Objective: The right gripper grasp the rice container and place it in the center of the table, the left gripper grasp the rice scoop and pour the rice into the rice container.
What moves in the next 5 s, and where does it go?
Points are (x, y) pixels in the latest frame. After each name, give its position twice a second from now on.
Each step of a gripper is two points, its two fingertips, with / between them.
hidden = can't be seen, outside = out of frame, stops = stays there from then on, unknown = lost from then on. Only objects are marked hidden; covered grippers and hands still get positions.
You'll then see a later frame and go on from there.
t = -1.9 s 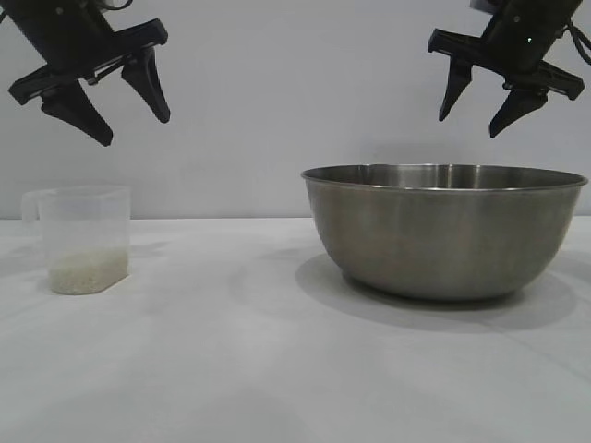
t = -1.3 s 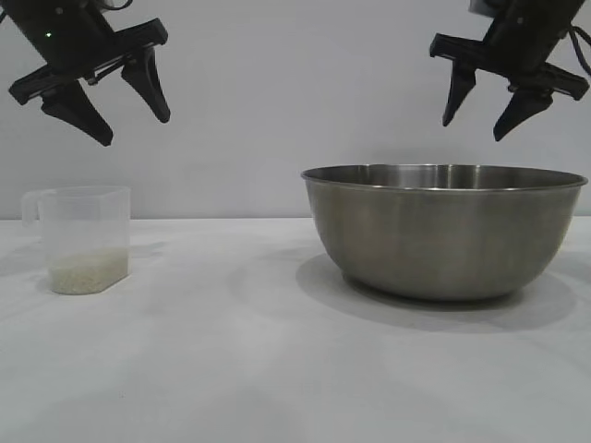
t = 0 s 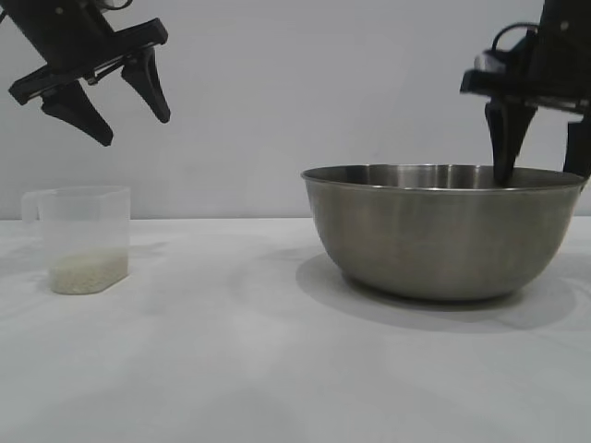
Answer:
stainless steel bowl: (445, 231) (435, 228) (343, 235) (314, 239) stops
left gripper: (108, 143)/(166, 121) (108, 143)/(166, 121) (108, 143)/(166, 121) (108, 143)/(166, 121) (108, 143)/(166, 121) (108, 143)/(166, 121) (108, 143)/(166, 121) (108, 144)/(166, 121) (108, 144)/(166, 122) (93, 85)/(151, 64) outside
right gripper: (501, 184)/(573, 191) (530, 204)/(555, 206) (460, 213)/(472, 213) (424, 221)/(468, 232) (460, 142)/(526, 151) outside outside outside outside outside outside

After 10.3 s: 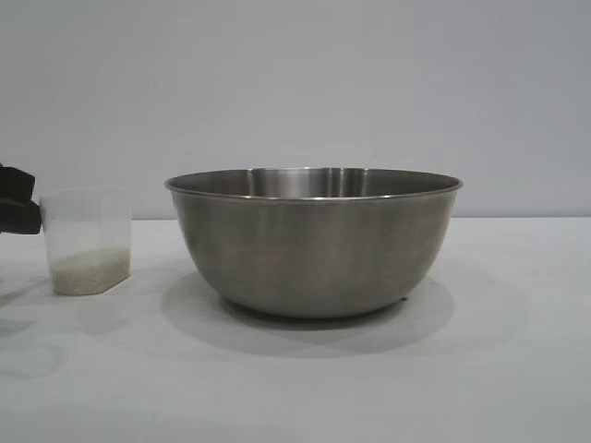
clear plastic measuring cup: (85, 240) (101, 230) (126, 211) (160, 141) (205, 89) (233, 80) (261, 74) (282, 75) (279, 78) (274, 79) (272, 79)
left gripper: (39, 220)/(32, 188) (65, 206)/(62, 187) (97, 185)/(97, 175) (133, 117)/(131, 110) (189, 54)/(189, 46) (231, 32)/(231, 23) (269, 21)/(271, 10) (297, 25)/(300, 12) (303, 24)/(306, 13) (303, 25)/(308, 14) (305, 25)/(311, 13)

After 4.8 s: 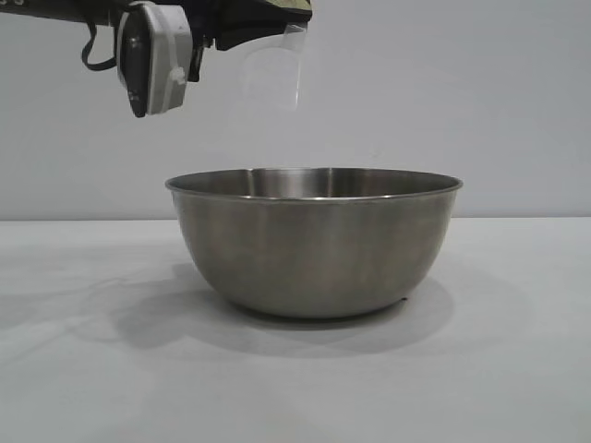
clear plastic measuring cup: (272, 79) (272, 76) (275, 49) (231, 41) (170, 79) (111, 139) (84, 201) (93, 231) (98, 237) stops
left gripper: (305, 25)/(310, 14) (305, 23)/(310, 13) (288, 5)/(291, 2) (230, 12)/(232, 10) (159, 54)/(161, 48) (103, 108)/(105, 100) (78, 167)/(80, 161) (79, 208)/(82, 201) (38, 244)/(48, 219) (37, 186)/(27, 150) (18, 124)/(0, 85)

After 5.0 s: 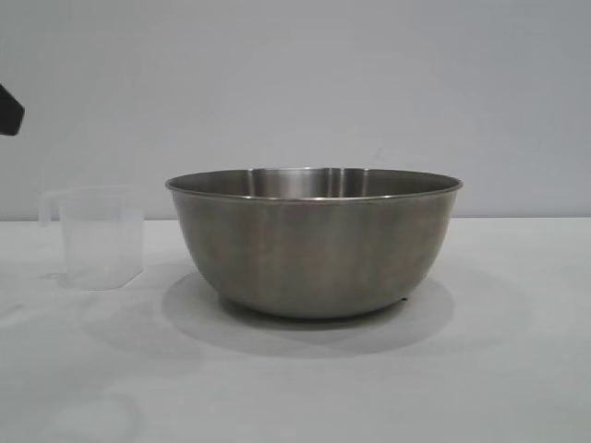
left gripper: (18, 124)/(0, 85) (0, 56)/(0, 18) outside outside outside outside outside outside outside outside outside

